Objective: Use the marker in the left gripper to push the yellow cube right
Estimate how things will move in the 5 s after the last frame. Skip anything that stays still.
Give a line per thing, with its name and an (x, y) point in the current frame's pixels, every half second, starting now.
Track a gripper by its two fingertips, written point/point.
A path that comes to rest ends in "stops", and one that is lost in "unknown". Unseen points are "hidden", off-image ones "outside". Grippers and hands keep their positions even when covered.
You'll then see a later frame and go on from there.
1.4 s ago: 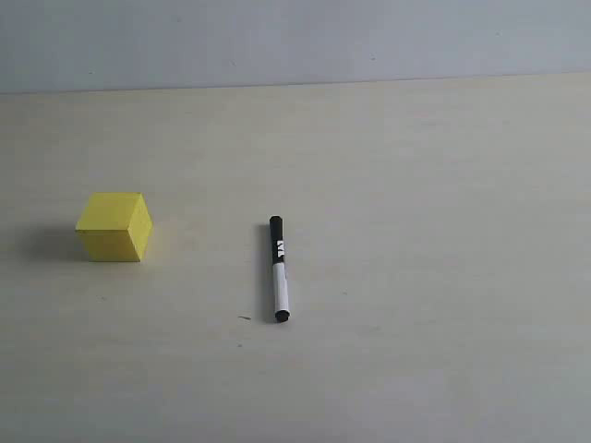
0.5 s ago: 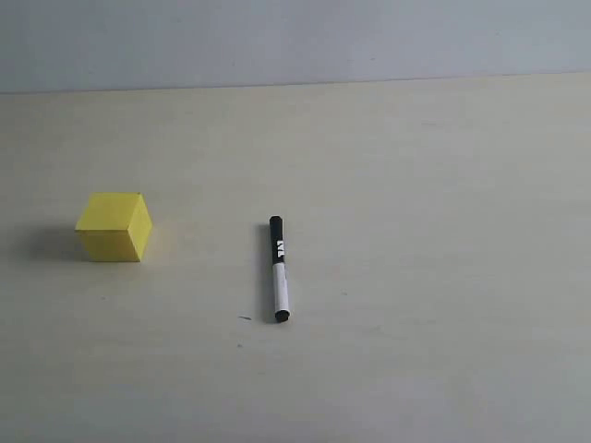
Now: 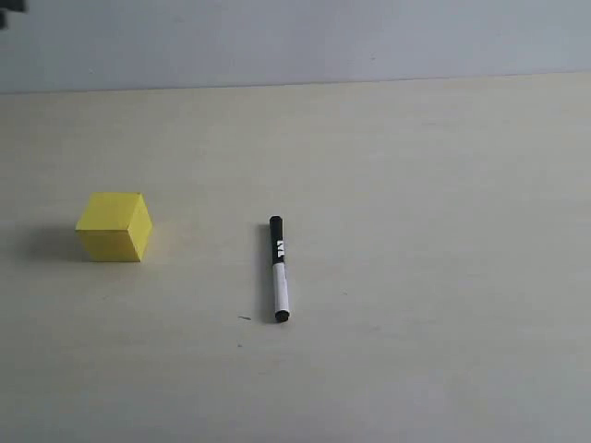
black and white marker: (279, 269) (279, 269) (279, 269) (279, 269) (279, 269) (279, 269) (289, 249) (141, 196) (6, 173) (0, 215) (35, 218)
yellow cube: (115, 227) (115, 227) (115, 227) (115, 227) (115, 227) (115, 227) (115, 227) (115, 227) (115, 227) (115, 227) (137, 229)
robot's left gripper: (8, 19)/(9, 19) (201, 185)/(206, 185) (274, 161)/(312, 159) (265, 220)/(309, 220) (256, 256)/(303, 259) (254, 277)/(300, 280) (275, 273)/(292, 276) (216, 136)/(225, 150) outside outside outside

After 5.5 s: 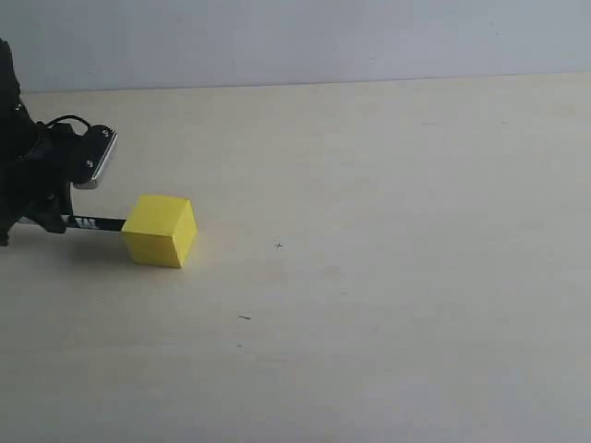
black and white marker: (69, 221) (53, 239) (81, 242) (120, 234) (117, 219) (165, 208) (142, 198) (159, 212) (184, 217) (182, 209) (180, 212)
yellow cube: (160, 231) (160, 231) (186, 232) (206, 226) (238, 221) (258, 221) (258, 221) (258, 221) (277, 222) (277, 222) (287, 222)
robot's left gripper: (63, 217)/(55, 230) (31, 236)/(23, 249) (69, 239)/(62, 252) (102, 232)/(97, 245) (91, 217)/(87, 230) (156, 202)/(150, 216) (136, 183)/(129, 197) (150, 208)/(143, 221) (167, 218)/(162, 231) (171, 209)/(168, 222) (172, 219)/(170, 231)

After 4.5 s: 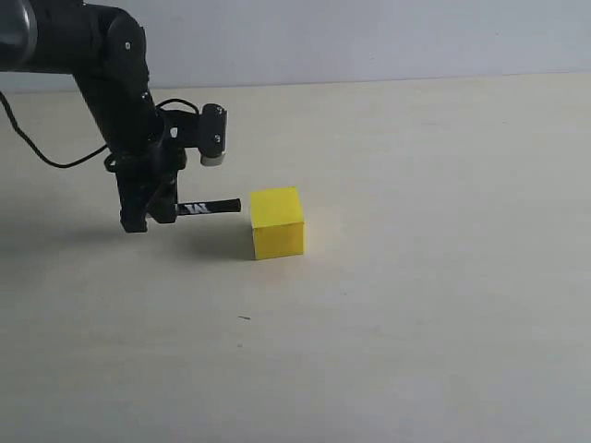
black and white marker: (182, 209) (180, 212) (178, 214) (178, 218) (183, 221) (188, 225) (223, 219) (264, 210) (272, 206) (257, 204) (292, 208)
yellow cube: (277, 222) (287, 222) (297, 222) (303, 221) (303, 221) (303, 221) (326, 221) (354, 220) (368, 219) (371, 219) (396, 220)
robot's left gripper: (171, 209)/(168, 222) (172, 219)/(170, 231) (202, 215)/(199, 228) (161, 217)/(158, 229) (172, 209)/(169, 222) (175, 224)/(170, 236) (249, 219)/(245, 233) (222, 214)/(219, 227) (234, 202)/(232, 216) (241, 196)/(239, 208) (263, 208)/(261, 221)

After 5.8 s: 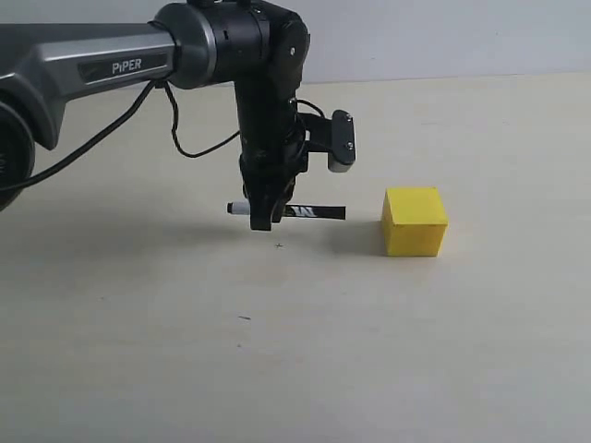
black and white marker: (286, 210) (284, 224) (326, 216) (337, 214) (329, 206) (329, 195) (329, 184) (281, 219) (267, 246) (279, 251) (279, 254)
yellow cube: (415, 221) (415, 221) (436, 223) (450, 224) (451, 224) stops
robot's left gripper: (273, 206)/(271, 219) (271, 221)/(269, 233) (331, 211)/(329, 225) (307, 203)/(307, 217) (329, 212)/(327, 226) (345, 212)/(344, 226) (340, 216)/(340, 230) (249, 186)/(265, 191) (267, 261)/(284, 258) (277, 264)/(294, 261) (274, 267)/(291, 264)

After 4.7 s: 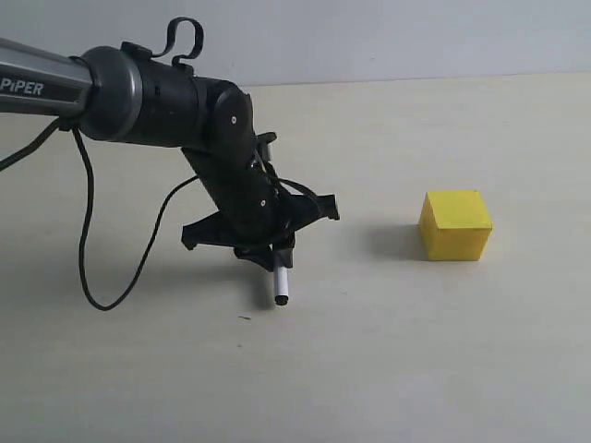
robot's left gripper: (275, 267)/(292, 264) (274, 267)/(291, 264) (271, 268)/(294, 263) (269, 260)/(292, 256) (276, 225)/(276, 226) (267, 271)/(268, 271) (193, 260)/(194, 261) outside outside stops

